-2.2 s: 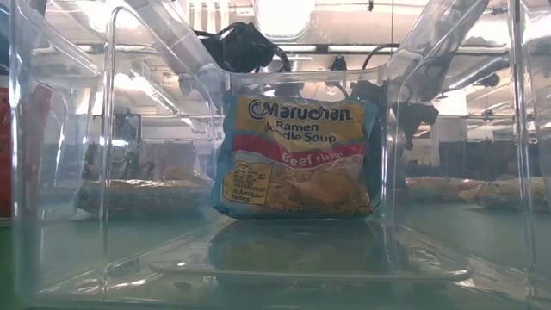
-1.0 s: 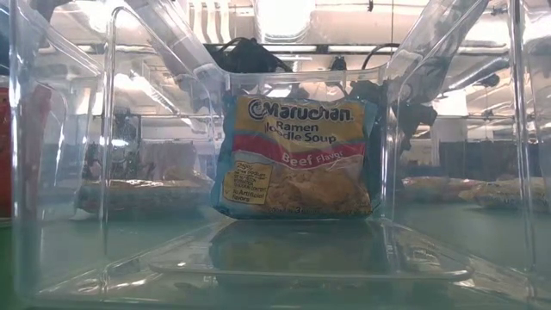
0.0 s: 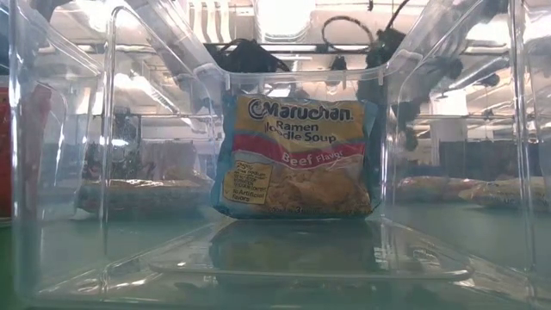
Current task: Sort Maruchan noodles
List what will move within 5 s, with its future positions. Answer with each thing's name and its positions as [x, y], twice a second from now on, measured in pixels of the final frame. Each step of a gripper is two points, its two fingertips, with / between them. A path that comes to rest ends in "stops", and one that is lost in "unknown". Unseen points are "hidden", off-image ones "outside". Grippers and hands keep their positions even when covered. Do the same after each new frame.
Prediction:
blue and yellow beef ramen packet: [297, 157] [297, 157] [297, 157] [297, 157] [297, 157] [294, 157] [286, 157] stops
blue and yellow beef ramen packet: hidden [288, 110] [262, 50] [247, 3] [277, 10] [282, 22] [270, 73] [273, 119] [282, 171] stops
clear plastic bin: [301, 159] [301, 159] [301, 159] [301, 159] [301, 159] [297, 159] [288, 159] stops
left gripper: [263, 181]/[271, 181] [263, 116]/[271, 116] [236, 61]/[245, 59] [217, 16]/[226, 12] [228, 10]/[235, 6] [234, 7]/[241, 3] outside [268, 86]/[271, 79] [279, 96]/[254, 73] [233, 115]/[205, 89] [186, 134]/[156, 105]
right gripper: [366, 172]/[409, 151] [383, 159]/[412, 151] [385, 161]/[407, 154] stops

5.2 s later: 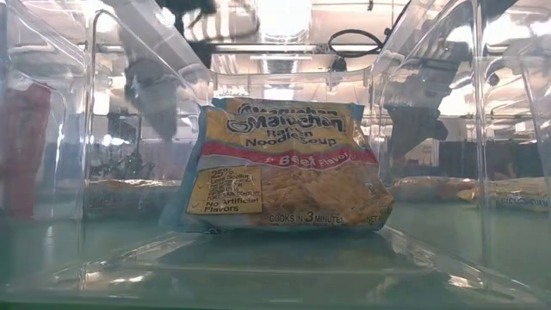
blue and yellow beef ramen packet: [143, 198] [143, 198] [163, 182] [198, 155] [202, 155] [197, 158] [194, 162] [191, 165] [192, 165] [195, 163] [198, 161]
left gripper: [168, 142]/[136, 112] [145, 187]/[132, 171] [159, 187]/[156, 171] [178, 175]/[182, 163] [187, 169]/[192, 156] [181, 169]/[193, 149] [171, 183]/[191, 155] [159, 195]/[189, 160] [143, 199]/[185, 165] [144, 204]/[184, 172] [141, 201]/[181, 172]

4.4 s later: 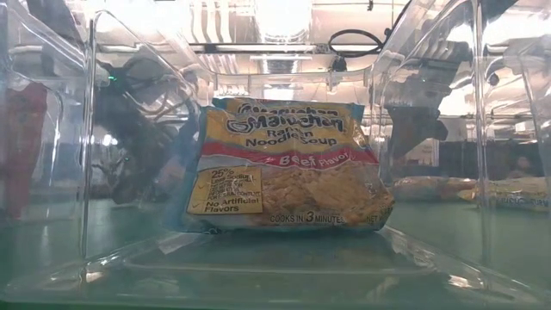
blue and yellow beef ramen packet: [282, 158] [282, 158] [282, 158] [282, 158] [282, 158] [282, 158] [282, 158] [282, 158] [279, 158] [264, 158] [264, 158]
blue and yellow beef ramen packet: [282, 171] [282, 171] [282, 171] [282, 171] [282, 171] [282, 171] [282, 171] [282, 171] [278, 170] [260, 170] [260, 170]
blue and yellow beef ramen packet: [195, 164] [198, 162] [199, 160] [204, 156] [209, 127] [264, 38] [279, 12] [277, 12] [261, 43] [236, 106] [234, 169]
clear plastic bin: [284, 159] [284, 159] [284, 159] [284, 159] [284, 159] [284, 159] [284, 159] [284, 159] [280, 159] [263, 159] [263, 159]
left gripper: [145, 205]/[185, 172] [139, 202]/[181, 172] [145, 197]/[181, 169] [170, 174]/[184, 161] [187, 144]/[195, 135] [224, 43]/[231, 37] outside outside outside [221, 33]/[226, 23] [210, 45]/[257, 29]

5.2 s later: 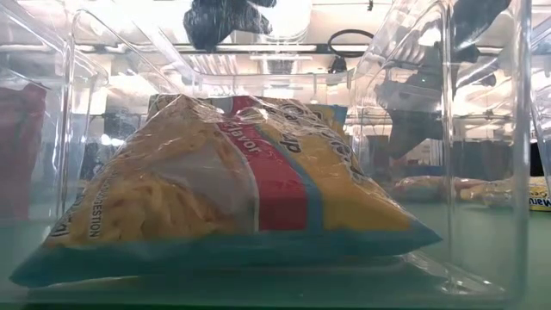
left gripper: [205, 50]/[269, 31] [207, 72]/[275, 69] [211, 99]/[250, 95] [209, 113]/[247, 110] [208, 127]/[244, 125] [207, 138]/[242, 138] [210, 142]/[245, 142] [211, 142]/[245, 142] [210, 143]/[244, 143] [208, 145]/[242, 145] [207, 150]/[242, 150]
right gripper: [389, 160]/[401, 157] [389, 160]/[401, 157] [389, 160]/[401, 157] [389, 160]/[401, 157] [389, 160]/[401, 157] [387, 159]/[398, 156] [374, 156]/[385, 154] [381, 158]/[392, 155] [371, 152]/[383, 150] [356, 144]/[369, 143] [345, 141]/[358, 141]

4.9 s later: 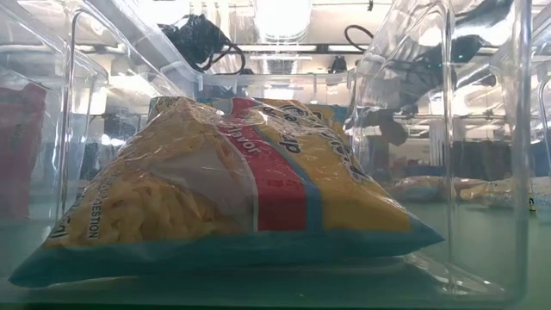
left gripper: [207, 146]/[241, 146] [211, 164]/[245, 164] [211, 177]/[245, 177] [211, 183]/[245, 183] [212, 184]/[246, 184] [215, 181]/[249, 181] [236, 171]/[270, 171] [238, 171]/[272, 171] [237, 175]/[270, 175] [237, 179]/[268, 179] [241, 181]/[271, 181]
right gripper: [344, 138]/[357, 138] [346, 153]/[360, 153] [331, 146]/[346, 146] [328, 137]/[342, 137] [328, 135]/[341, 135] [331, 137]/[344, 137] [331, 148]/[346, 148] [325, 161]/[346, 161] [329, 171]/[354, 171] [336, 180]/[364, 180] [340, 185]/[372, 185]

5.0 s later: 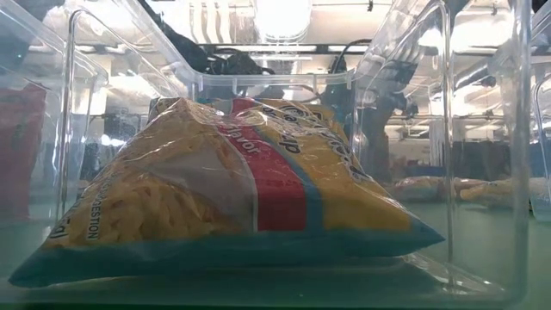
pink ramen packet: hidden hidden hidden hidden hidden hidden [325, 151] [330, 141] [332, 132] [331, 130] [329, 129]
left gripper: [241, 181]/[271, 181] [245, 181]/[275, 181] [245, 185]/[271, 185] [253, 186]/[271, 186] [260, 187]/[271, 187] [265, 181]/[274, 181] [279, 163]/[287, 163] [289, 146]/[298, 146] [294, 139]/[302, 139] stops
right gripper: [340, 185]/[372, 185] [344, 188]/[375, 188] [344, 188]/[375, 188] [339, 174]/[367, 174] [334, 160]/[360, 160] [336, 136]/[361, 131] [339, 125]/[364, 116] [343, 118]/[371, 109] [344, 127]/[376, 126] [343, 143]/[374, 151] [340, 151]/[368, 159]

